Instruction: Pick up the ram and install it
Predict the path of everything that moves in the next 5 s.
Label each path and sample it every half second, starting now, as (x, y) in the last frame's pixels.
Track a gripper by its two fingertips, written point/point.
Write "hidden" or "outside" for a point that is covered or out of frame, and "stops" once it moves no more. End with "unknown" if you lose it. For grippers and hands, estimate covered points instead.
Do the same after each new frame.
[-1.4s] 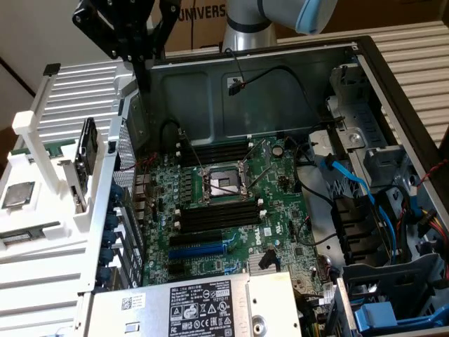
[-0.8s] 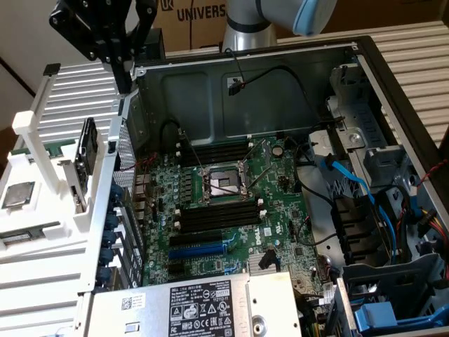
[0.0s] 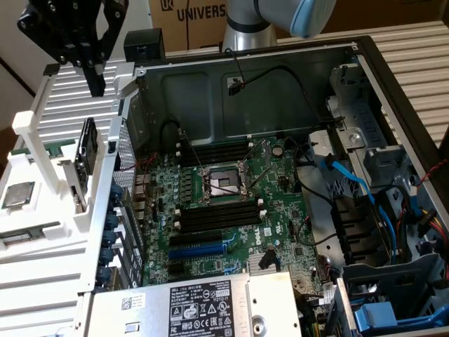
black robot gripper: (95, 96)/(100, 95) (75, 99)/(80, 98) (55, 102)/(61, 101) (35, 104)/(41, 104) (15, 107)/(21, 106) outside outside outside outside outside outside

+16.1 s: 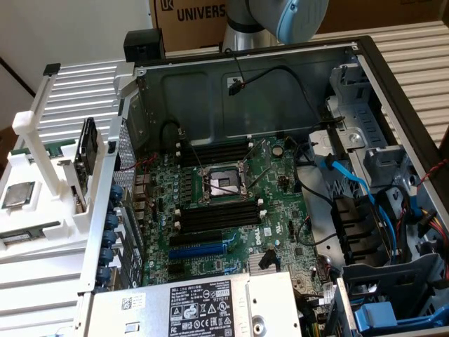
black robot gripper: outside outside (1, 156)/(2, 152) (2, 167)/(4, 162) (4, 179)/(6, 174) (5, 190)/(8, 185) (8, 196)/(10, 192) (12, 203)/(13, 198) (15, 207)/(16, 202) (17, 210)/(19, 206) (20, 215)/(22, 210)

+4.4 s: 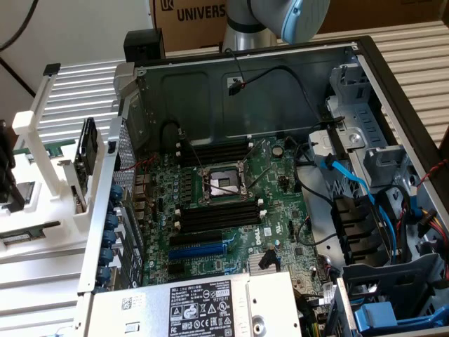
black robot gripper: (17, 209)/(18, 205) (20, 214)/(21, 209) (22, 219)/(24, 213) (22, 219)/(24, 213) (22, 223)/(25, 210) (22, 225)/(25, 209) (22, 225)/(25, 210) (21, 227)/(24, 212) (20, 227)/(24, 213) (22, 230)/(25, 216) (23, 233)/(27, 219)

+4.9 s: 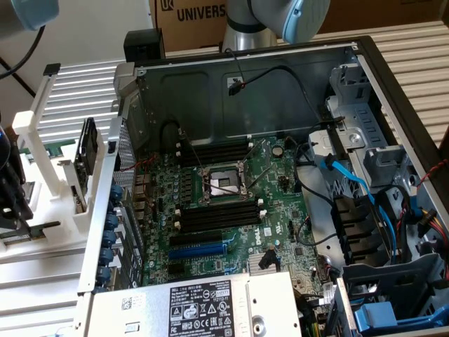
black robot gripper: (23, 233)/(27, 218) (25, 234)/(28, 219) (26, 235)/(30, 221) (27, 236)/(31, 222) (29, 238)/(32, 223) (30, 238)/(33, 224) stops

